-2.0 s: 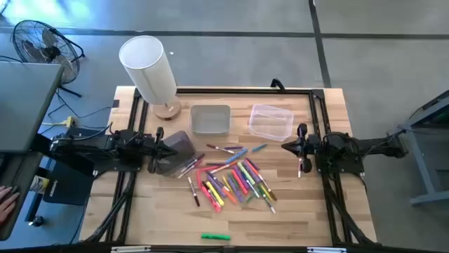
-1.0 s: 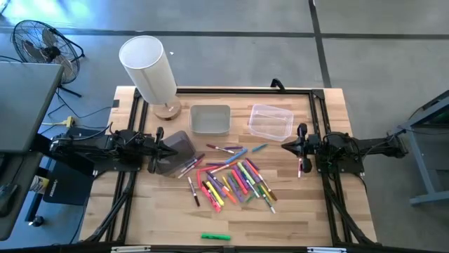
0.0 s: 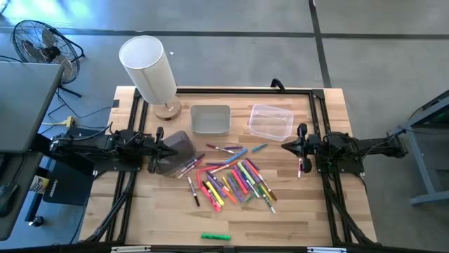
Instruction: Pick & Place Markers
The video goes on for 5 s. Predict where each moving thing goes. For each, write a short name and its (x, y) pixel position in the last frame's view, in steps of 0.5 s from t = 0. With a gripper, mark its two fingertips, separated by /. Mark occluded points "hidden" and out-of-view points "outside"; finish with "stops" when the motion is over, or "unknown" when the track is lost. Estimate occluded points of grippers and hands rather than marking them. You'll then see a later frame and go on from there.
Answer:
robot's left gripper: (178, 154)/(178, 154) (178, 154)/(178, 154) (178, 154)/(178, 154) (178, 154)/(178, 154) (178, 151)/(178, 151) (180, 146)/(180, 146) (193, 139)/(193, 139) (201, 152)/(201, 152) (198, 173)/(198, 173) (198, 188)/(199, 188) (193, 193)/(198, 193)

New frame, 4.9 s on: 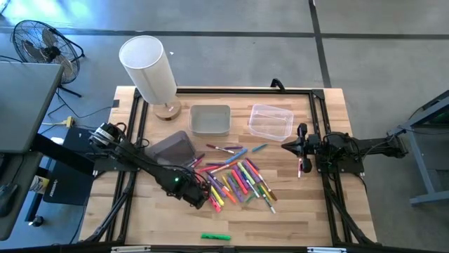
robot's left gripper: (193, 192)/(199, 192) (189, 196)/(195, 196) (187, 197)/(188, 197) (183, 198)/(184, 198) (189, 197)/(191, 197) (203, 172)/(204, 173) (211, 131)/(211, 132) (208, 119)/(208, 121) (210, 117)/(211, 120) (215, 113)/(216, 115) (236, 140)/(236, 140)

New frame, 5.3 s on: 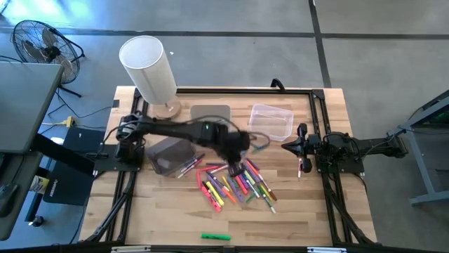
robot's left gripper: (239, 161)/(239, 161) (222, 181)/(222, 181) (199, 178)/(199, 178) (189, 173)/(189, 173) (189, 174)/(189, 174) (191, 173)/(191, 173) (191, 171)/(191, 171) stops
robot's right gripper: (282, 146)/(282, 146) (282, 146)/(282, 146) (281, 141)/(281, 141) (260, 148)/(260, 148) (257, 157)/(257, 156) (257, 154)/(253, 150) (257, 150)/(254, 146) (258, 152)/(255, 149) (257, 156)/(256, 155) (257, 145)/(256, 144) (266, 113)/(267, 112)

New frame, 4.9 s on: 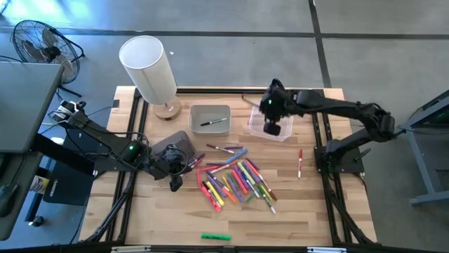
thick green marker: (216, 237) (216, 237) (216, 237) (216, 237) (216, 237) (216, 237) (216, 237) (216, 237) (217, 234) (217, 229) (218, 220)
robot's left gripper: (192, 170)/(192, 170) (192, 170)/(192, 170) (192, 165)/(193, 166) (191, 165)/(192, 172) (200, 183)/(201, 190) (210, 211)/(211, 219) (210, 227)/(210, 234) (210, 234)/(211, 242) (208, 232)/(209, 239) (210, 229)/(211, 234) (209, 226)/(210, 229)
robot's right gripper: (265, 114)/(266, 113) (266, 118)/(267, 115) (268, 120)/(270, 117) (267, 130)/(267, 130) (268, 157)/(268, 157) (275, 191)/(275, 191) (277, 197)/(277, 197) stops

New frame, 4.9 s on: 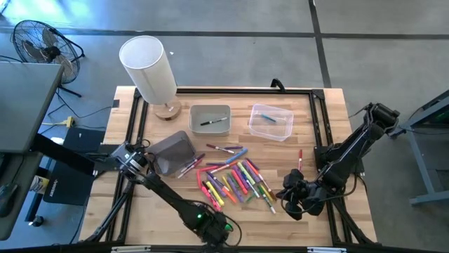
thick green marker: (218, 226) (217, 200) (199, 158) (177, 151) (176, 160) (177, 163) (176, 164) hidden (175, 164) stops
red and white marker: (300, 163) (300, 163) (300, 163) (300, 163) (300, 163) (300, 163) (300, 163) hidden hidden (298, 162) (274, 160)
thin pink pen: (199, 180) (193, 175) (191, 175) (191, 175) (191, 175) (191, 175) hidden hidden (191, 175) stops
robot's left gripper: (209, 227)/(210, 230) (209, 206)/(210, 209) (192, 163)/(193, 165) (169, 160)/(170, 162) (164, 157)/(170, 165) (176, 150)/(181, 156) (198, 168)/(198, 169) (201, 183)/(201, 183) (198, 173)/(198, 173) (191, 160)/(191, 160) (183, 153)/(183, 153)
robot's right gripper: (277, 197)/(277, 197) (276, 197)/(276, 197) (274, 192)/(274, 192) (267, 182)/(267, 182) (262, 176)/(262, 176) (261, 176)/(261, 176) (267, 178)/(267, 178) (300, 167)/(301, 167) (299, 168)/(304, 168) (298, 172)/(299, 172) (273, 170)/(273, 170)

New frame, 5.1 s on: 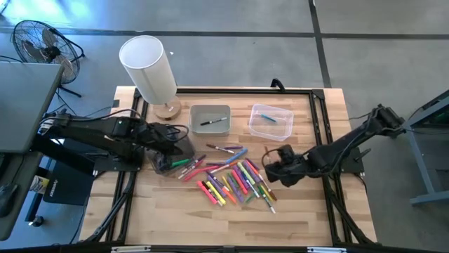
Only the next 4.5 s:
red and white marker: (271, 160) (227, 123) (209, 119) (210, 126) stops
robot's left gripper: (183, 153)/(183, 153) (182, 149)/(182, 149) (177, 149)/(177, 149) (179, 146)/(179, 147) (186, 139)/(187, 146) (196, 169)/(195, 176) (205, 186)/(203, 191) (207, 191)/(204, 197) (206, 196)/(204, 201) (205, 199)/(204, 201)
robot's right gripper: (269, 166)/(269, 166) (229, 128)/(229, 127) (214, 121)/(215, 120) (218, 121)/(220, 116) (238, 130)/(240, 126) (269, 160)/(270, 160) (273, 164)/(273, 164) stops

